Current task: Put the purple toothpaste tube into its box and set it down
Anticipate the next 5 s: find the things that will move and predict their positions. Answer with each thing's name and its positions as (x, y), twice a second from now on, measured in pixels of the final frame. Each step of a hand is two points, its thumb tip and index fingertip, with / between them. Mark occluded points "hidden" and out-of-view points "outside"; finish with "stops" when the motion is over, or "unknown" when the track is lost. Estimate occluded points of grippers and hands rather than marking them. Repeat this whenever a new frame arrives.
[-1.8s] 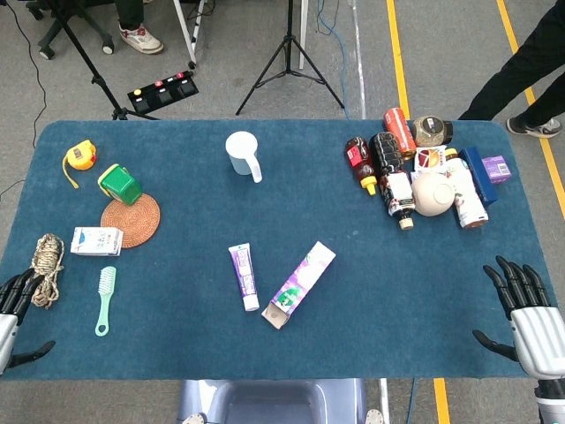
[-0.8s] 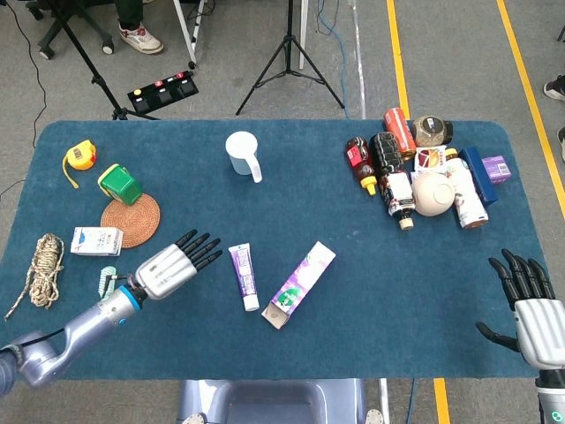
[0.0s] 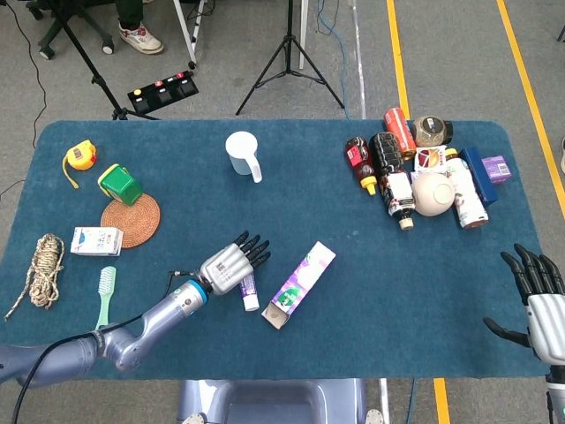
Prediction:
purple toothpaste tube: (245, 276) (245, 276) (245, 276) (207, 253) (150, 231) (121, 224) (117, 224) (111, 224) (110, 226) (132, 231) (166, 235)
purple toothpaste box: (300, 284) (300, 284) (300, 284) (300, 284) (300, 284) (300, 284) (300, 284) (307, 289) (313, 276) (320, 258) (331, 246)
left robot hand: (245, 276)/(270, 254) (245, 279)/(267, 265) (243, 278)/(262, 269) (202, 258)/(219, 241) (143, 240)/(156, 215) (115, 234)/(124, 210) (112, 234)/(121, 210) (107, 234)/(115, 210) (105, 235)/(112, 211) (126, 238)/(134, 214) (159, 242)/(169, 218)
right robot hand: (484, 319)/(501, 253) (486, 319)/(504, 253) (484, 320)/(502, 253) (465, 317)/(465, 254) (420, 310)/(393, 256) (370, 299)/(329, 260) (337, 290)/(299, 263) (323, 292)/(295, 267) (323, 281)/(301, 253) (331, 266)/(314, 235) (340, 260)/(331, 221)

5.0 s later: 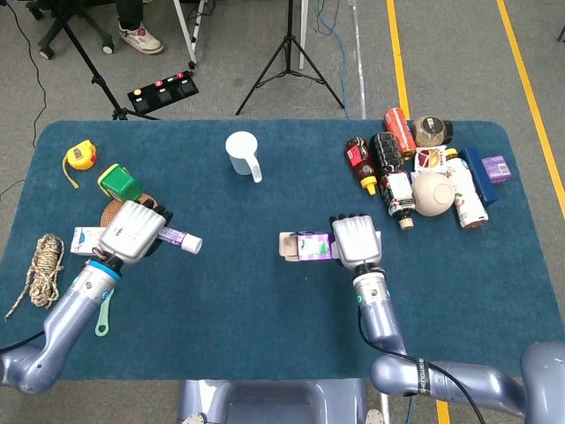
purple toothpaste tube: (166, 235) (216, 239) (233, 240) (249, 246) (252, 246) (259, 245) (264, 241) (268, 236) (279, 216) (290, 195) hidden
purple toothpaste box: (331, 246) (327, 246) (323, 252) (320, 254) (320, 252) (320, 252) (319, 248) (318, 243) (328, 230) (335, 216) (347, 204)
left robot hand: (159, 242)/(169, 218) (211, 246)/(222, 223) (226, 248)/(238, 224) (242, 254)/(253, 230) (249, 255)/(261, 231) (260, 254)/(272, 231) (262, 249)/(275, 217) (262, 243)/(275, 198) (232, 229)/(245, 173) (186, 211)/(194, 152) (135, 200)/(136, 138)
right robot hand: (340, 260)/(331, 221) (335, 260)/(328, 222) (332, 267)/(323, 226) (328, 268)/(319, 228) (329, 267)/(320, 227) (327, 267)/(321, 227) (324, 264)/(322, 224) (320, 260)/(322, 221) (331, 246)/(336, 212) (332, 234)/(342, 198) (341, 220)/(355, 186)

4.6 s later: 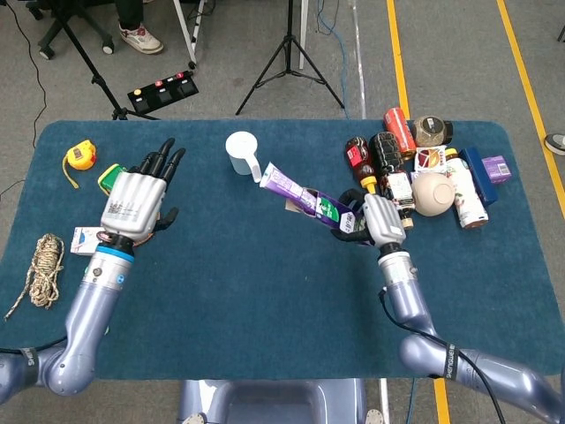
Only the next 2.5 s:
purple toothpaste box: (335, 214) (350, 202) (360, 207) (367, 237) (365, 257) (364, 261)
left robot hand: (177, 208)/(184, 148) (125, 197)/(124, 135) (112, 199)/(111, 139) (102, 210)/(100, 150) (98, 216)/(96, 158) (82, 233)/(78, 175)
right robot hand: (332, 231)/(343, 196) (344, 217)/(358, 184) (354, 223)/(364, 190) (375, 251)/(370, 215) (376, 270)/(360, 224) (387, 276)/(371, 222)

